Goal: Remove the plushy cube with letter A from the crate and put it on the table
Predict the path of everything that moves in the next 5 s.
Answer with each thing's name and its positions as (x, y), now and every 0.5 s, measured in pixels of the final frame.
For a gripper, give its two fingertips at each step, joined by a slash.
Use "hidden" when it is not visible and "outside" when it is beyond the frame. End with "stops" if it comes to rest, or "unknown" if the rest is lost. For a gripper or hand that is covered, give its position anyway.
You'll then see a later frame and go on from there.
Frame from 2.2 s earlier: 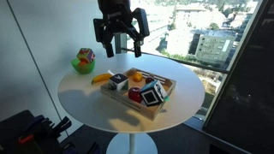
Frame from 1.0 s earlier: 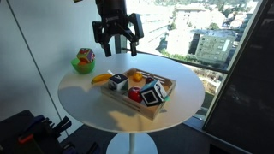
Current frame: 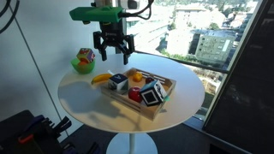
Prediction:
gripper: (125, 64)/(105, 61) (123, 68)/(106, 64) (122, 68)/(106, 64) (122, 69)/(106, 64) (122, 74)/(108, 70) (123, 77)/(110, 72) (124, 78)/(113, 73) (124, 80)/(112, 75) (124, 81)/(112, 76) (124, 81)/(113, 77) (123, 82)/(116, 79)

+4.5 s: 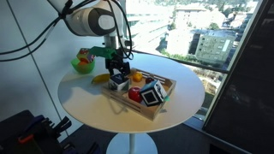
plush cube with letter A: (119, 84) (120, 84) (121, 82) (121, 73) (118, 64) (114, 60) (110, 62) (107, 67) (107, 68) (104, 67) (103, 67)
gripper: (124, 82)/(113, 77) (123, 81)/(116, 79) (122, 78)/(120, 77) (122, 69)/(120, 69) (119, 59)/(118, 58) (114, 54)/(113, 54) (110, 59)/(108, 59) (110, 63)/(103, 62) (112, 62)/(101, 61) (112, 61)/(100, 59) (111, 61)/(100, 59)

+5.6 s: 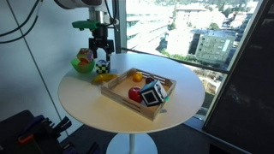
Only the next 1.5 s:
gripper: (108, 61)/(96, 59) (104, 57)/(91, 55) (100, 51)/(88, 49) (99, 47)/(87, 45)

